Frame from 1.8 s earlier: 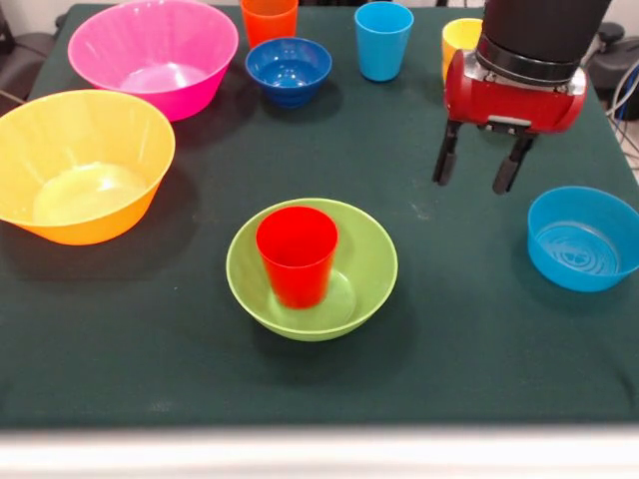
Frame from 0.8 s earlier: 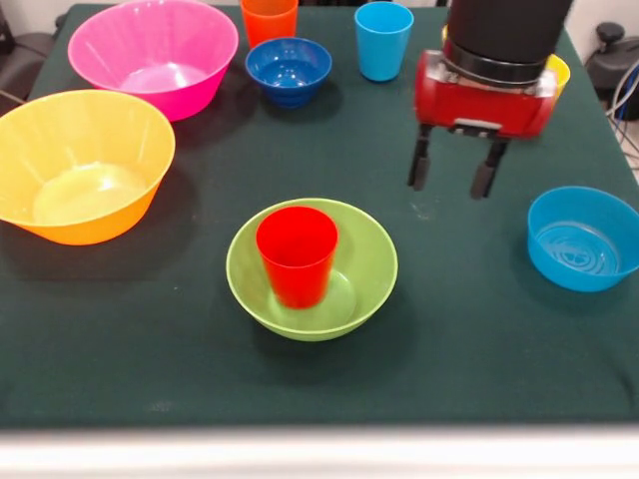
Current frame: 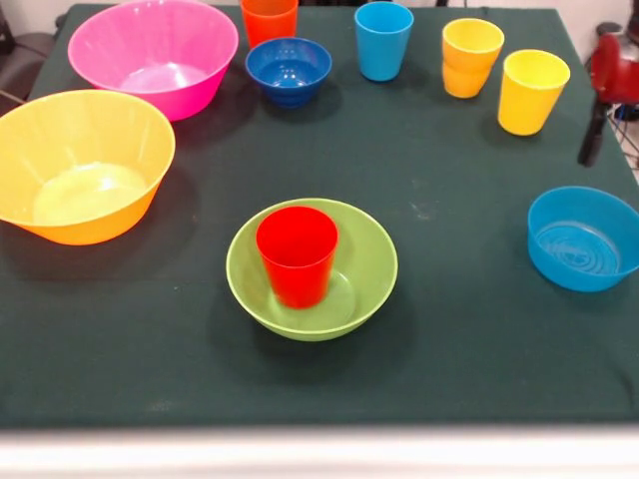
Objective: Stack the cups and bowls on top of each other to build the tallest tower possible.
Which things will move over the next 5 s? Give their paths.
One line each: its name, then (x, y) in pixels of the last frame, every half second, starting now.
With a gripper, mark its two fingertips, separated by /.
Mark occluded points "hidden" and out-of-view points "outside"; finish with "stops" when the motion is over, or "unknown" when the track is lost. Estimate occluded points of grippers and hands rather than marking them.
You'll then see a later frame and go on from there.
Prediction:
translucent blue bowl: (585, 238) (585, 238) (585, 238) (588, 234) (592, 232) (606, 235) (614, 220) (589, 192) (486, 175) (413, 172) (452, 164)
gripper: (632, 172)/(588, 170) (635, 178)/(594, 176) (584, 193)/(546, 189) (558, 205)/(522, 201) (556, 229)/(520, 225) (554, 237)/(550, 237) (560, 238)/(560, 238) (539, 204)/(539, 204) (429, 179)/(429, 179) (344, 178)/(344, 178) (385, 176)/(385, 176)

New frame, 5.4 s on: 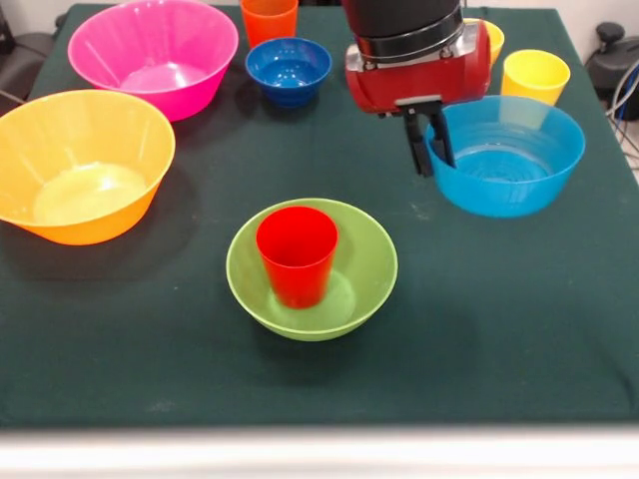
translucent blue bowl: (504, 156) (487, 148) (470, 136) (449, 142) (406, 157) (357, 170) (303, 190) (274, 207) (266, 212) (275, 210) (282, 208)
gripper: (412, 174)/(412, 174) (446, 172)/(446, 172) (421, 163)/(421, 163) (411, 154)/(411, 154) (373, 167)/(373, 167) (325, 180)/(325, 180) (268, 199)/(268, 199) (228, 225)/(228, 225) (218, 235)/(218, 235) (221, 234)/(221, 234) (231, 232)/(231, 232)

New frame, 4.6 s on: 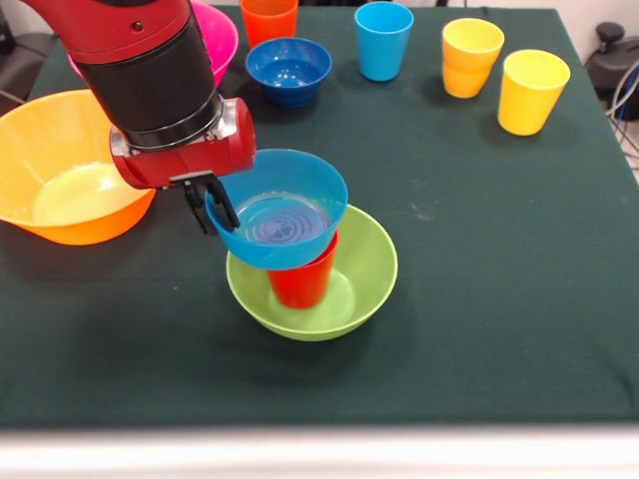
translucent blue bowl: (277, 209) (284, 208) (299, 212) (312, 215) (318, 216) stops
gripper: (228, 232)/(228, 232) (235, 231)/(235, 231) (249, 231)/(249, 231) (276, 227)/(242, 234) (283, 225)/(239, 235) (296, 225)/(251, 236) (295, 175)/(248, 187) (283, 126)/(231, 139) (338, 87)/(285, 101) (455, 14)/(407, 24) outside

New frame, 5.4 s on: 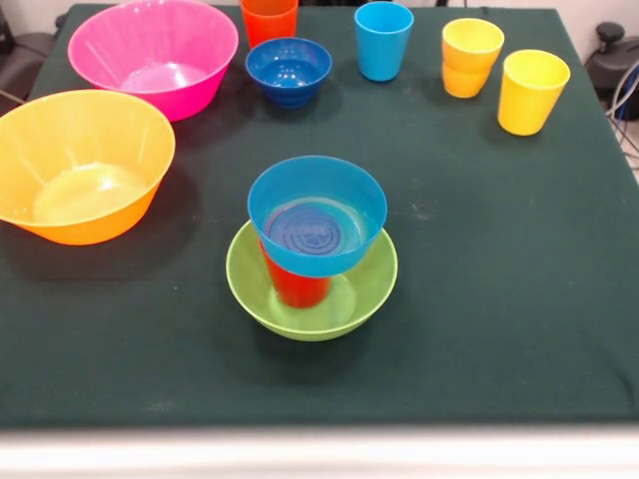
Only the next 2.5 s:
gripper: outside (544, 24)/(505, 23) (511, 57)/(474, 56) (485, 69)/(449, 67) (440, 48)/(404, 45) (405, 19)/(369, 16)

